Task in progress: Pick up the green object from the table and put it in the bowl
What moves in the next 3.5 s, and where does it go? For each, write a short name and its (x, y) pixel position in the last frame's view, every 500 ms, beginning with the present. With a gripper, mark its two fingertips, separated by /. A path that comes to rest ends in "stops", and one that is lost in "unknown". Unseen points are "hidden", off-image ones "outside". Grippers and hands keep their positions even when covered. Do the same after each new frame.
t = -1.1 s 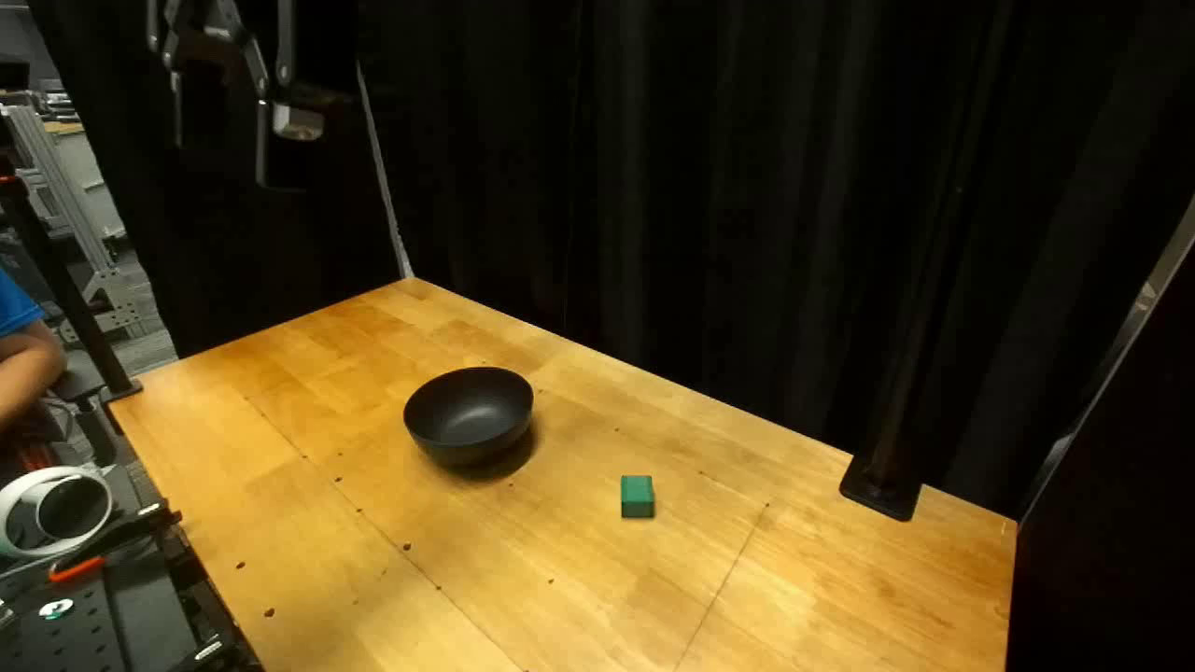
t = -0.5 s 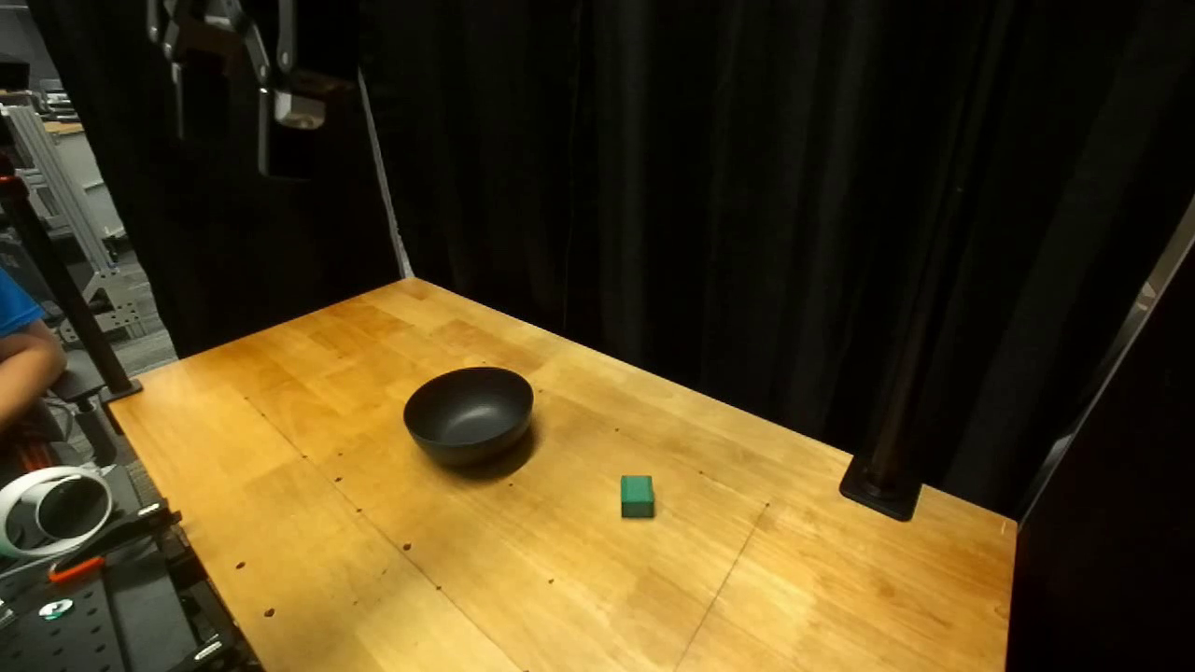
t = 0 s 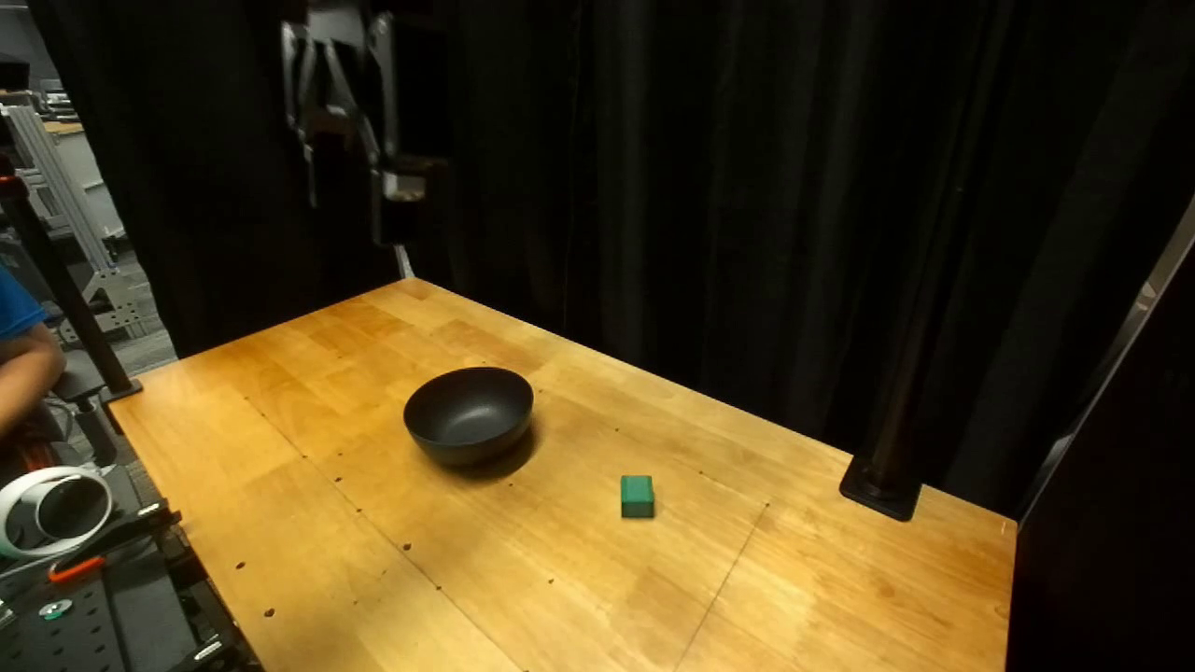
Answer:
green block: (637, 497) (637, 497) (637, 497) (637, 497) (637, 497) (637, 495) (620, 451) (571, 343)
gripper: (393, 242)/(332, 213) (573, 432)/(534, 383) (626, 484)/(603, 429) (651, 512)/(633, 455) (643, 519)/(631, 461) (642, 515)/(636, 484) (642, 475)/(637, 446) (550, 339)/(548, 312)

